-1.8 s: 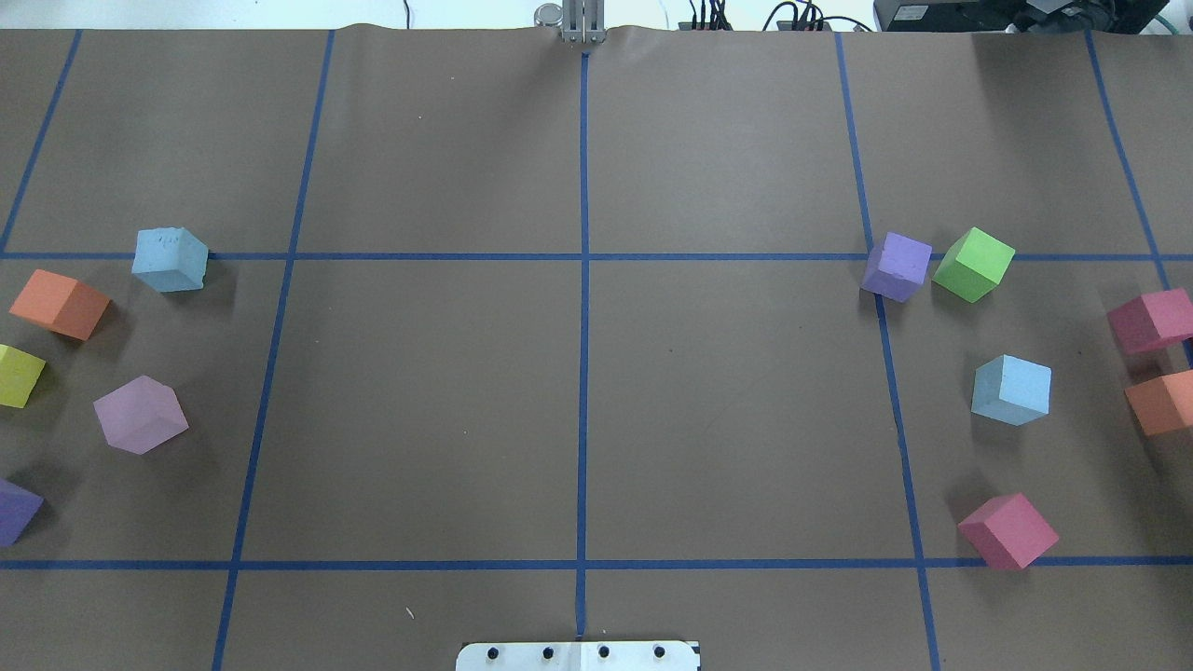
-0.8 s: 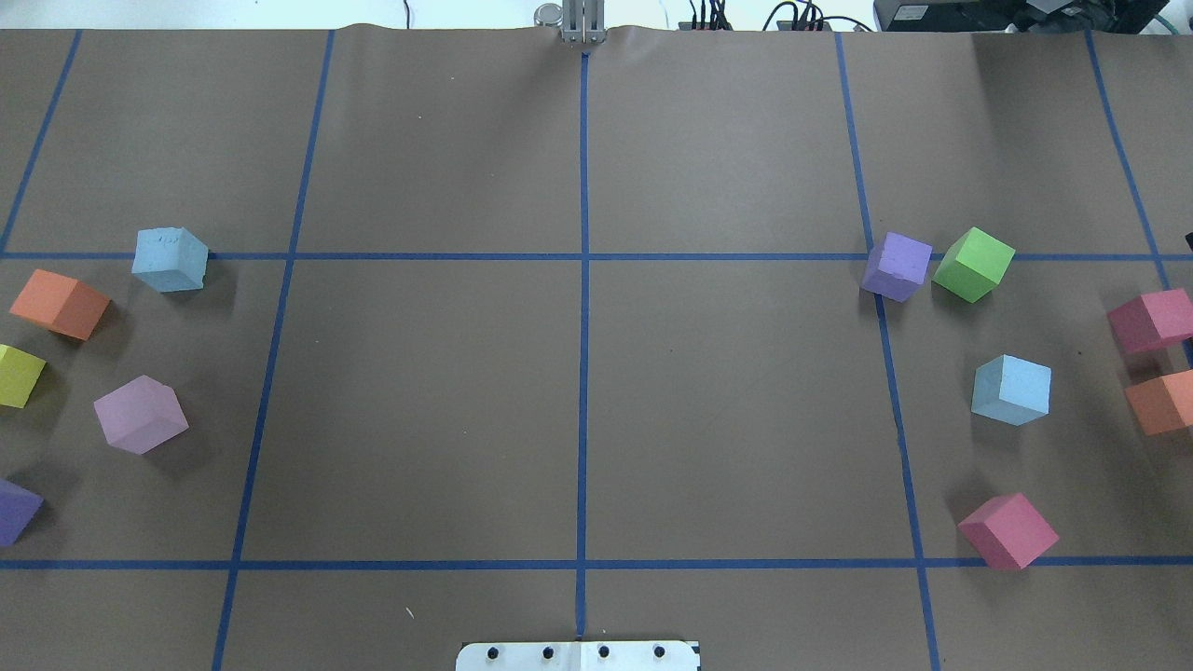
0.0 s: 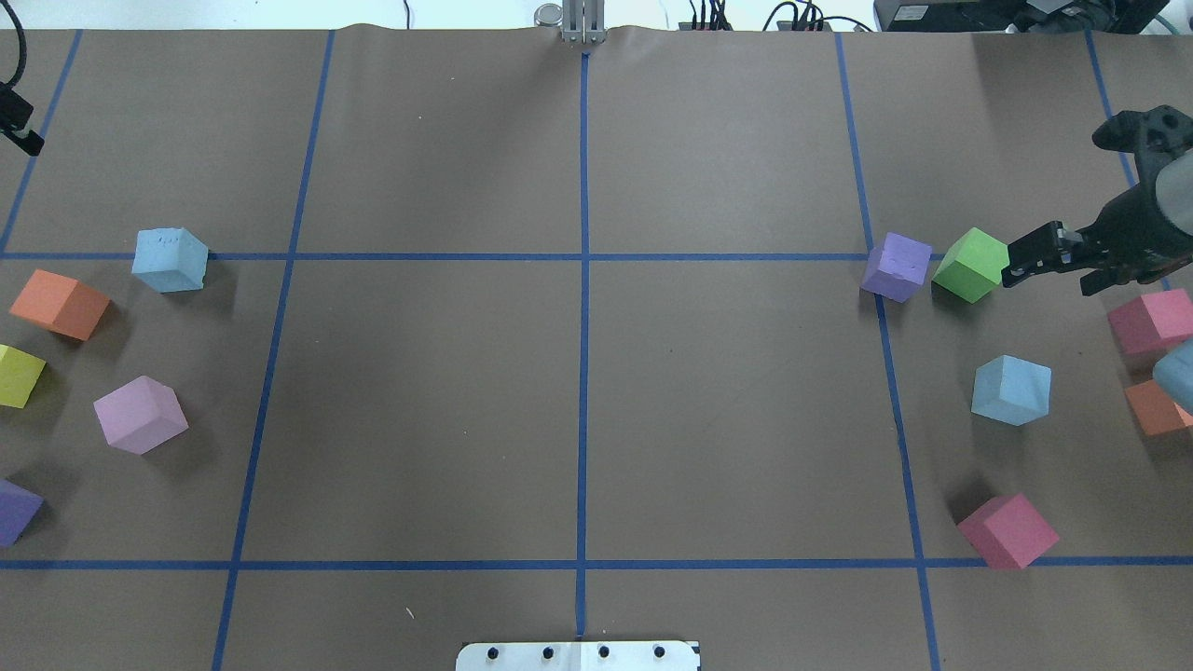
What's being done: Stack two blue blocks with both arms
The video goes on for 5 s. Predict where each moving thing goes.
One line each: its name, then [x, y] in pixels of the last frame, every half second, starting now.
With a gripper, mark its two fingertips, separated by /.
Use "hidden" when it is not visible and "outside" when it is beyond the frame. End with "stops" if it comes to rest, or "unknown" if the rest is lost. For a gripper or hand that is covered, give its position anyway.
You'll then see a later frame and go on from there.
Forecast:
robot's left gripper: outside/[59, 158] [16, 173]/[92, 172] [45, 190]/[120, 186] [56, 201]/[129, 196] [56, 202]/[129, 197] [53, 204]/[127, 199] [52, 206]/[126, 201] [52, 206]/[126, 201] [55, 211]/[128, 205] [74, 228]/[145, 224] [94, 239]/[163, 234]
robot's right gripper: [1007, 292]/[1081, 301] [997, 310]/[1068, 322] [994, 320]/[1065, 333] [994, 340]/[1064, 356] [981, 354]/[1051, 369] [984, 362]/[1053, 376] [1003, 377]/[1071, 387] [988, 370]/[1054, 379] [982, 373]/[1047, 382] [979, 378]/[1035, 384] [976, 381]/[1020, 386]

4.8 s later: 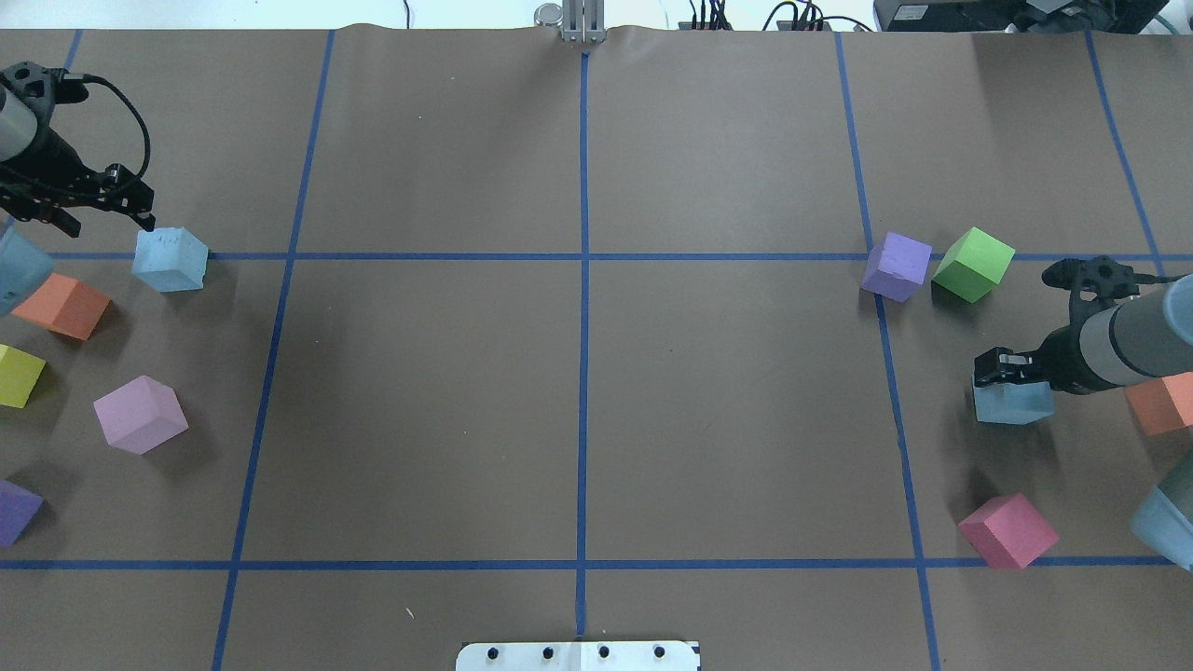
light blue block: [1012, 391] [999, 395] [971, 379] [934, 353] [873, 336] [810, 345] [745, 350] [649, 340] [610, 321] [600, 328] [580, 342]
light blue block: [170, 259] [170, 259] [170, 259] [170, 259] [170, 260] [173, 260] [195, 241] [240, 205] [289, 183] [307, 183] [311, 184]
robot's left gripper: [87, 235]/[155, 231] [107, 243]/[175, 237] [123, 248]/[190, 241] [135, 255]/[195, 249] [145, 262]/[194, 258] [157, 263]/[196, 260] [183, 238]/[224, 234] [221, 204]/[262, 198] [276, 187]/[317, 177] [293, 189]/[334, 178] [295, 189]/[336, 178]
robot's right gripper: [978, 379]/[1026, 384] [973, 385]/[1014, 389] [944, 365]/[984, 368] [905, 337]/[946, 339] [845, 316]/[887, 318] [775, 332]/[818, 333] [700, 339]/[742, 342] [630, 324]/[670, 328] [593, 305]/[632, 308] [574, 319]/[612, 321] [562, 326]/[600, 328]

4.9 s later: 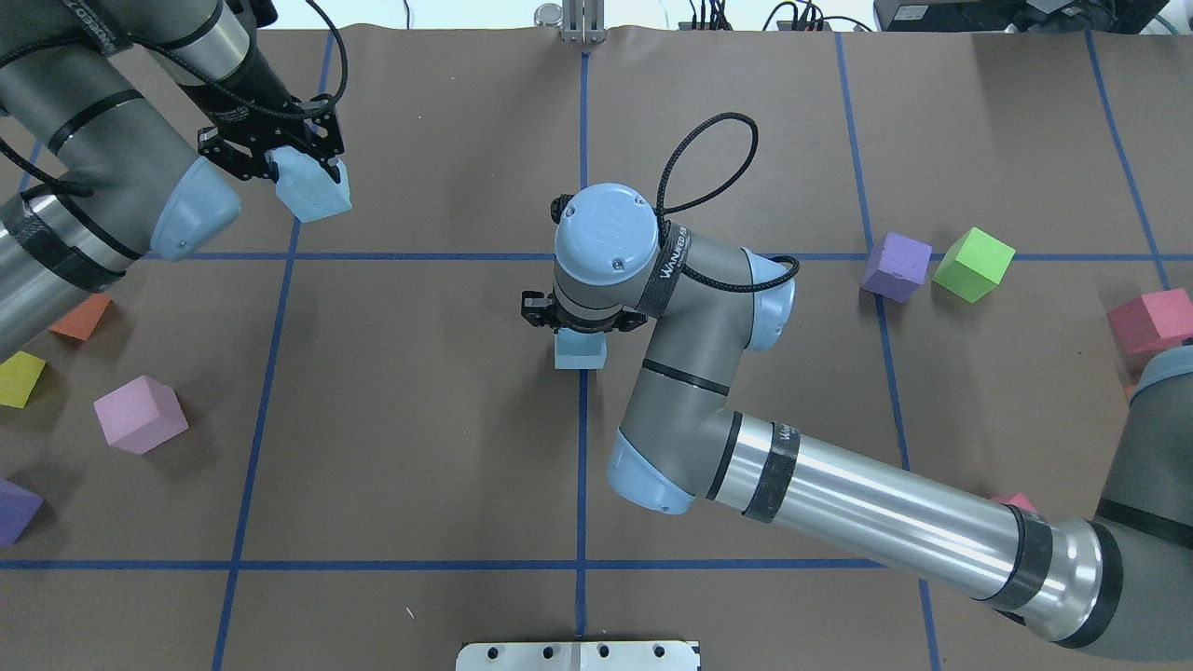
light blue block: [311, 185] [311, 183] [317, 181] [377, 181] [445, 207] [506, 248] [543, 292] [556, 312] [563, 319] stops
robot's left gripper: [295, 189]/[336, 178] [295, 190]/[336, 179] [298, 188]/[339, 177] [349, 178]/[391, 168] [443, 191]/[485, 191] [497, 238]/[538, 240] [525, 288]/[566, 291] [540, 312]/[581, 316] [545, 314]/[586, 317] [542, 315]/[595, 319] [532, 303]/[605, 309]
robot's right gripper: [562, 326]/[600, 328] [562, 329]/[602, 331] [553, 313]/[621, 319] [637, 247]/[708, 258] [740, 182]/[812, 194] [788, 160]/[862, 168] [799, 160]/[874, 168] stops

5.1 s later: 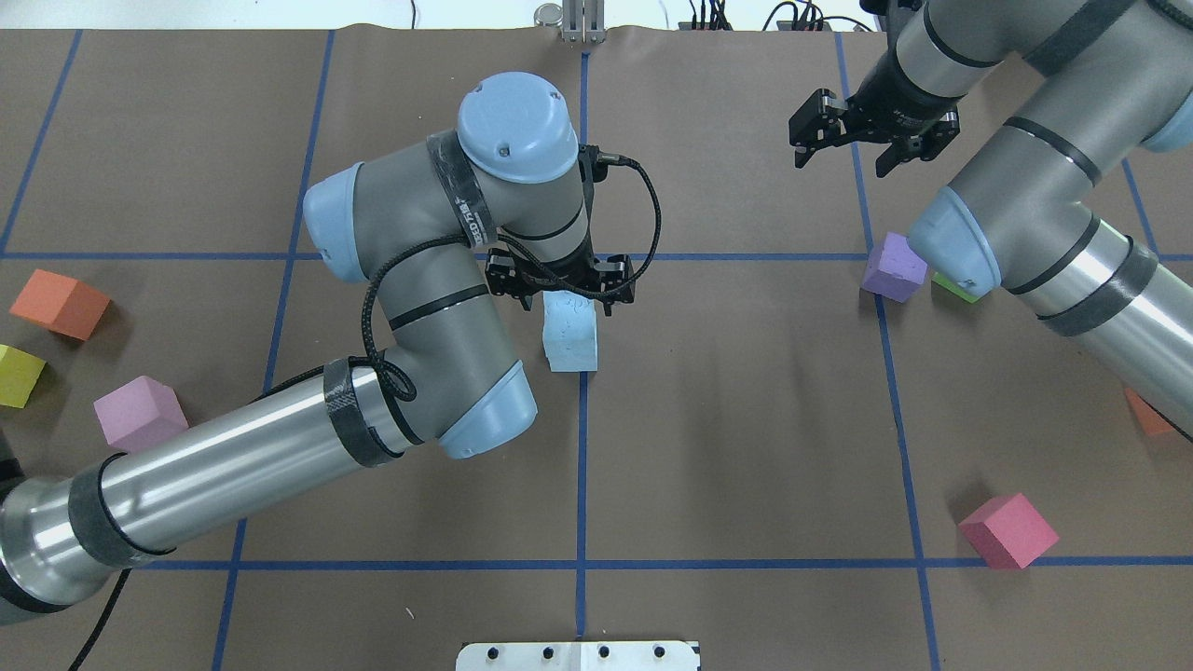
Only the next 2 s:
robot's left gripper: [530, 296]/[603, 302] [481, 223]/[555, 233] [329, 119]/[400, 136] [60, 29]/[131, 55] outside
robot's right gripper: [800, 162]/[875, 169] [817, 156]/[892, 159] [948, 107]/[1025, 102] [1127, 93]/outside outside

